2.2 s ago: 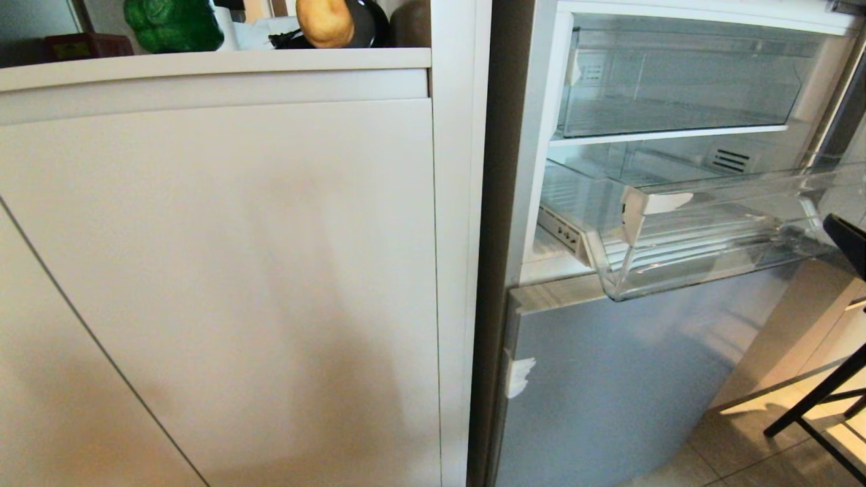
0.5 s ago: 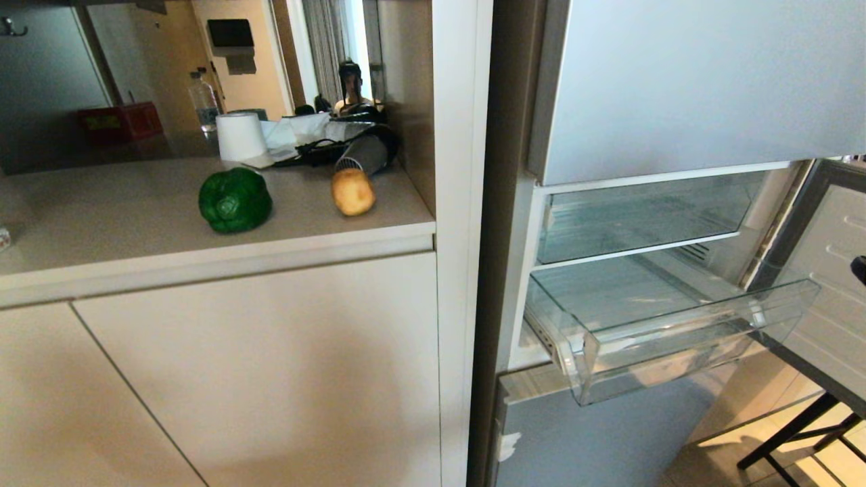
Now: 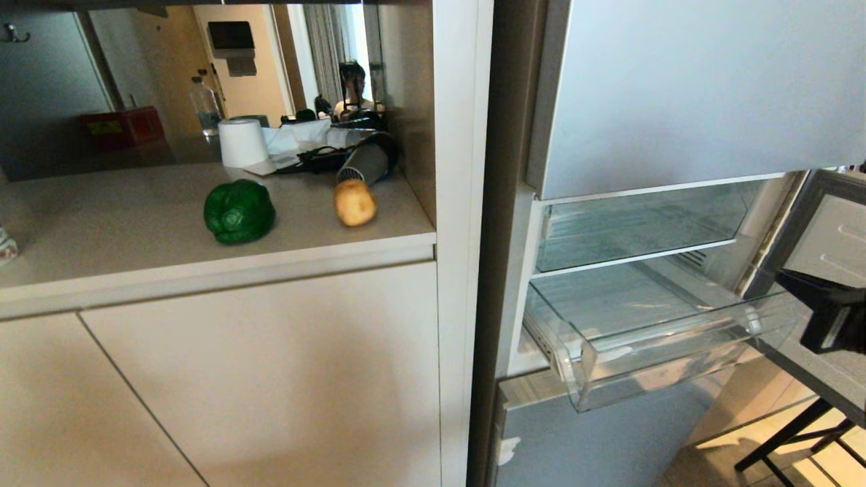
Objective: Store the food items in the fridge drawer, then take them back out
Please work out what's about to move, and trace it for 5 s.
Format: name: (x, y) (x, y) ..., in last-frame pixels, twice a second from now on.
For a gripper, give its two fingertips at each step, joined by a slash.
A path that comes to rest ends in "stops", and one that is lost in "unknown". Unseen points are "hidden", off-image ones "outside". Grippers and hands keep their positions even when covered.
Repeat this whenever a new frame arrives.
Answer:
clear plastic fridge drawer: (649, 331) (649, 331) (649, 331) (650, 332) (665, 345) (679, 358) (683, 363) (685, 364) (690, 367) stops
robot's right gripper: (784, 269)/(786, 269) (716, 264)/(717, 264) (678, 291)/(679, 291) (671, 305)/(672, 305) (694, 327)/(695, 327) (713, 344)/(715, 344) (709, 330)/(711, 330) (714, 342)/(715, 342) (741, 365)/(743, 365) (722, 322)/(723, 322) (674, 309)/(676, 308)

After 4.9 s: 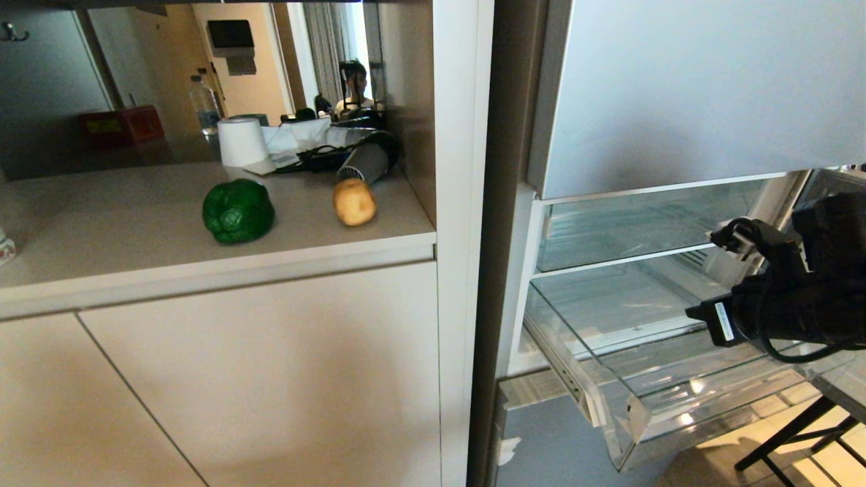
clear plastic fridge drawer: (691, 368) (691, 368) (697, 370) (750, 393) (829, 436) stops
yellow potato: (355, 203) (355, 203) (360, 203) (422, 200) (551, 199) (594, 202) (602, 203) stops
green bell pepper: (240, 211) (240, 211) (246, 210) (315, 203) (447, 193) (487, 192) (495, 192) stops
robot's right gripper: (690, 307)/(691, 307) (657, 332)/(659, 331) (699, 365)/(701, 364) (714, 375)/(715, 374) (726, 387)/(727, 386) (678, 320)/(680, 319) (602, 230)/(624, 226) (575, 193)/(639, 183) (557, 178)/(629, 170) (557, 179)/(632, 171) (569, 192)/(645, 184)

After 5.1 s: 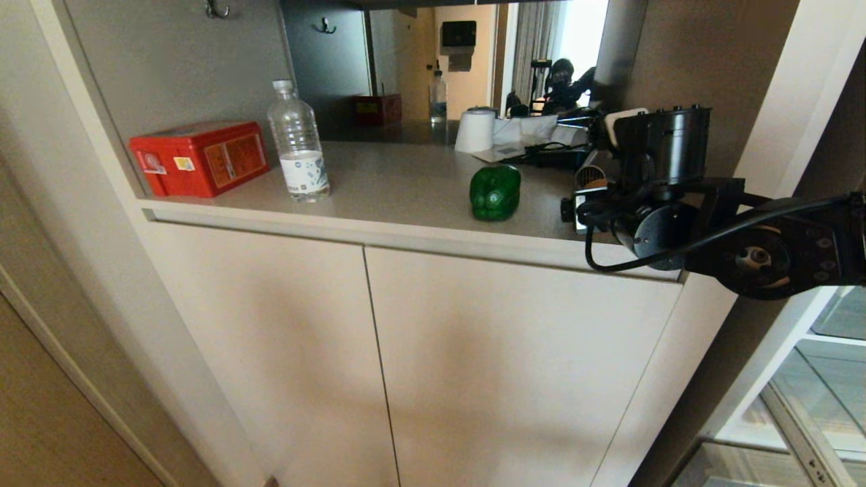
yellow potato: (602, 203) (602, 203) (602, 203) (602, 203) (602, 203) (602, 203) (602, 203) (603, 202) (605, 202) (614, 194) (667, 240)
robot's right gripper: (568, 196)/(643, 187) (562, 198)/(636, 191) (564, 206)/(637, 199) (565, 210)/(638, 202) (577, 193)/(655, 186) (578, 193)/(660, 184) (572, 195)/(649, 188) (569, 202)/(643, 195) (585, 204)/(627, 200) (591, 199)/(631, 195) (611, 229)/(659, 221)

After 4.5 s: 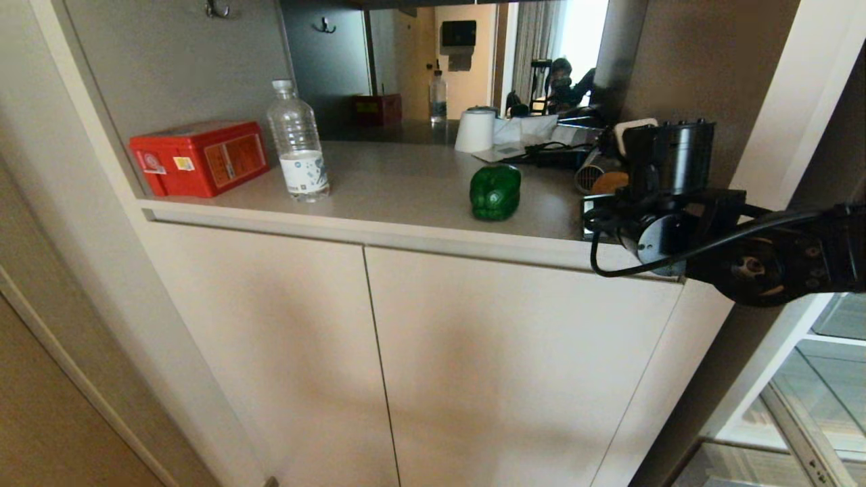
clear plastic fridge drawer: (834, 441) (834, 441) (830, 439) (817, 432) (728, 383) (689, 370) (651, 357) (625, 349) stops
yellow potato: (614, 193) (671, 243) (727, 290) (779, 329) (792, 338) (733, 320) (675, 302) (634, 288) (621, 289) (615, 282) (611, 293)
green bell pepper: (495, 192) (495, 192) (479, 192) (430, 194) (283, 206) (238, 213) (194, 220) (164, 225) stops
robot's right gripper: (591, 198)/(632, 194) (615, 233)/(663, 225) (690, 310)/(745, 298) (724, 335)/(781, 323) (736, 342)/(793, 329) (710, 338)/(763, 325) (643, 293)/(682, 286) (614, 297)/(645, 293) (603, 290)/(632, 295) (595, 269)/(620, 284) (595, 267)/(615, 288)

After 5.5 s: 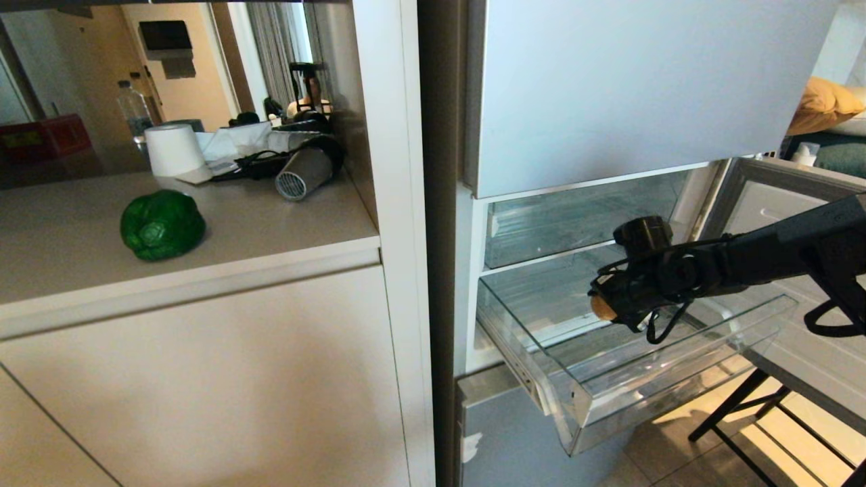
clear plastic fridge drawer: (625, 349) (625, 349) (625, 349) (625, 349) (625, 349) (625, 349) (625, 349) (625, 349) (638, 352) (683, 371) (780, 415)
yellow potato: (608, 306) (608, 311) (609, 317) (594, 328) (570, 343) (559, 363) (556, 369) (556, 369) (566, 371) (575, 373) hidden
green bell pepper: (164, 225) (164, 225) (164, 225) (164, 225) (164, 225) (164, 225) (164, 225) (164, 225) (180, 222) (248, 214) (402, 200)
robot's right gripper: (591, 291)/(610, 313) (592, 301)/(611, 323) (594, 302)/(613, 325) (590, 296)/(619, 330) (591, 272)/(625, 311) (610, 273)/(612, 275) (595, 279)/(596, 280) (586, 322)/(587, 323) (583, 352)/(584, 353) (574, 346)/(575, 347) (574, 344)/(576, 344)

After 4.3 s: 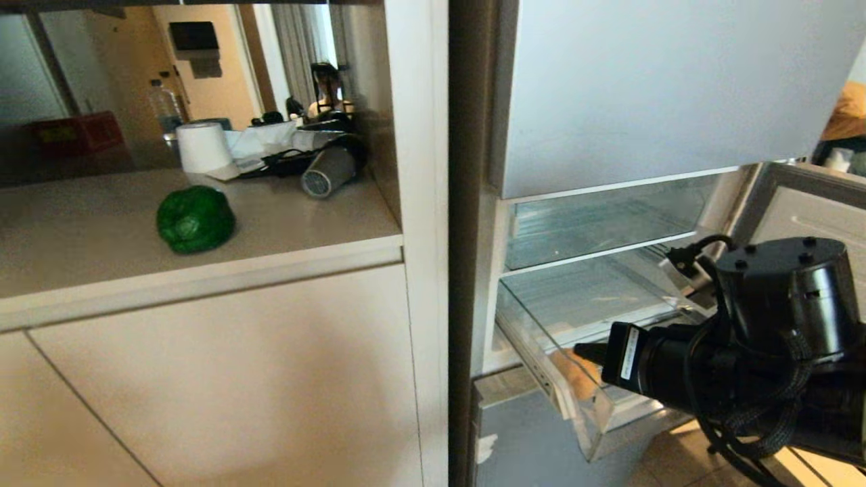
clear plastic fridge drawer: (651, 356) (747, 400) (832, 439) (839, 443) (847, 447) stops
green bell pepper: (196, 219) (351, 205) (486, 192) (500, 194) (514, 195) hidden hidden hidden hidden (512, 189) (510, 189)
robot's right gripper: (575, 346)/(577, 347) (574, 344)/(575, 345) (580, 342)/(582, 343) (587, 245)/(603, 248) (516, 180)/(569, 184) (480, 160)/(542, 161) (480, 170)/(543, 171) (492, 175)/(557, 176) (495, 179)/(560, 179) (499, 188)/(567, 187) (488, 184)/(556, 183)

